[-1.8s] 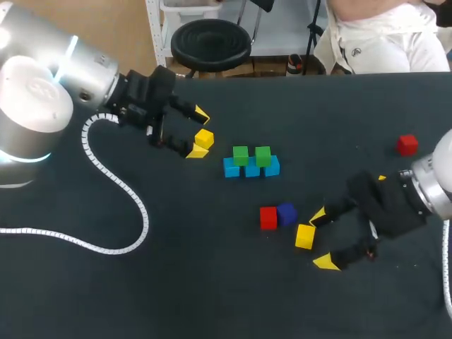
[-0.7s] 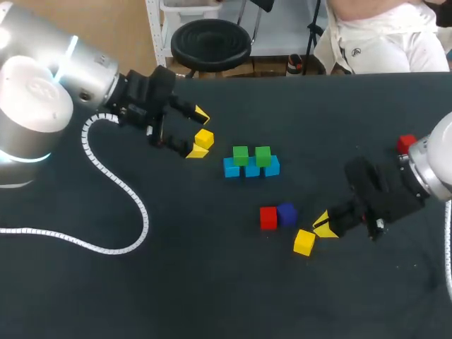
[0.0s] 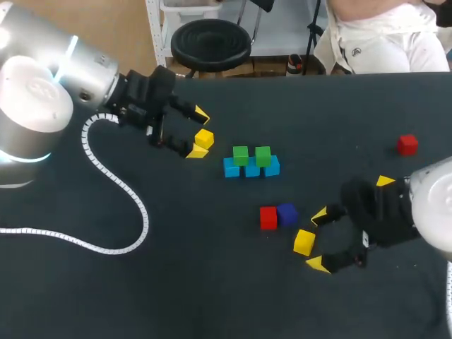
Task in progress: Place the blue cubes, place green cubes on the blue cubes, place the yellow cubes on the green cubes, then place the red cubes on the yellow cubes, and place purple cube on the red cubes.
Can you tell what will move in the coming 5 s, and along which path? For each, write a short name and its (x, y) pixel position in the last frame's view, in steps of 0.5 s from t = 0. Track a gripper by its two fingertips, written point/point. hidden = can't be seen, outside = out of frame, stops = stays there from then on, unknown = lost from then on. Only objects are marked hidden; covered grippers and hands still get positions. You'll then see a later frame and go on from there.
yellow cube: (304, 243) (304, 243) (304, 243) (303, 230) (301, 213) (299, 197) (298, 196) (290, 155) (282, 152) (273, 149) (267, 146)
robot's right gripper: (311, 262)/(315, 223) (312, 260)/(317, 222) (308, 263)/(312, 226) (307, 253)/(309, 233) (312, 235)/(311, 222) (304, 203)/(302, 190) (304, 202)/(301, 189) (296, 160)/(292, 146) (278, 155)/(273, 142) (277, 152)/(271, 140) (269, 152)/(266, 140)

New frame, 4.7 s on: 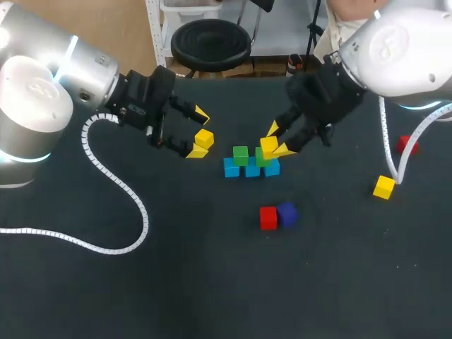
yellow cube: (270, 148) (266, 145) (261, 142) (259, 141) (260, 145) (258, 150) (256, 154) (256, 150) (254, 147) stops
robot's right gripper: (276, 152)/(270, 139) (271, 150)/(267, 138) (266, 145)/(261, 134) (266, 145)/(261, 134) (266, 149)/(262, 138) (263, 156)/(259, 146) (262, 157)/(258, 147) (261, 153)/(257, 144) (259, 148)/(255, 139) (258, 149)/(254, 141) (258, 145)/(254, 137)

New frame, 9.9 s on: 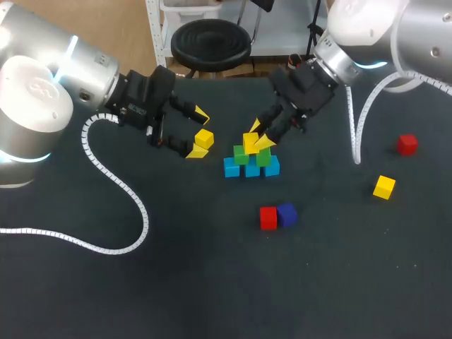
robot's right gripper: (257, 146)/(253, 137) (257, 146)/(253, 137) (258, 149)/(251, 134) (271, 145)/(257, 118) (311, 143)/(297, 114) (354, 164)/(341, 136) (383, 202)/(374, 173) (397, 216)/(398, 184) (396, 213)/(403, 181) (396, 211)/(402, 179) (403, 203)/(408, 171)

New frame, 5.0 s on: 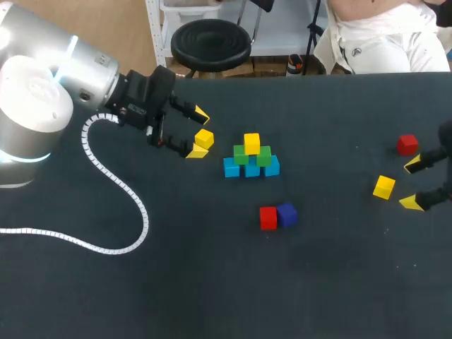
yellow cube: (384, 187) (384, 187) (384, 187) (381, 186) (374, 182) (367, 177) (348, 172) (338, 174) stops
robot's right gripper: (403, 203)/(408, 171) (395, 201)/(399, 170) (388, 203)/(392, 173) (386, 198)/(388, 174) (383, 190)/(383, 180) (374, 187)/(371, 176) (349, 179)/(347, 168) (338, 179)/(335, 168) (351, 180)/(342, 151) (347, 182)/(333, 152) (346, 183)/(331, 156)

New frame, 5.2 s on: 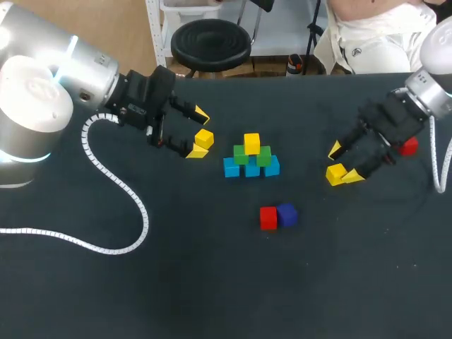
yellow cube: (337, 174) (337, 167) (338, 162) (337, 161) (324, 149) (311, 141) (302, 140) (292, 141) (283, 143) (279, 145) (278, 149)
robot's right gripper: (344, 180)/(332, 159) (338, 174)/(333, 164) (343, 165)/(339, 155) (343, 166)/(340, 157) (329, 152)/(325, 143) (314, 142)/(310, 132) (309, 143)/(306, 133) (295, 144)/(292, 135) (283, 147)/(280, 138) stops

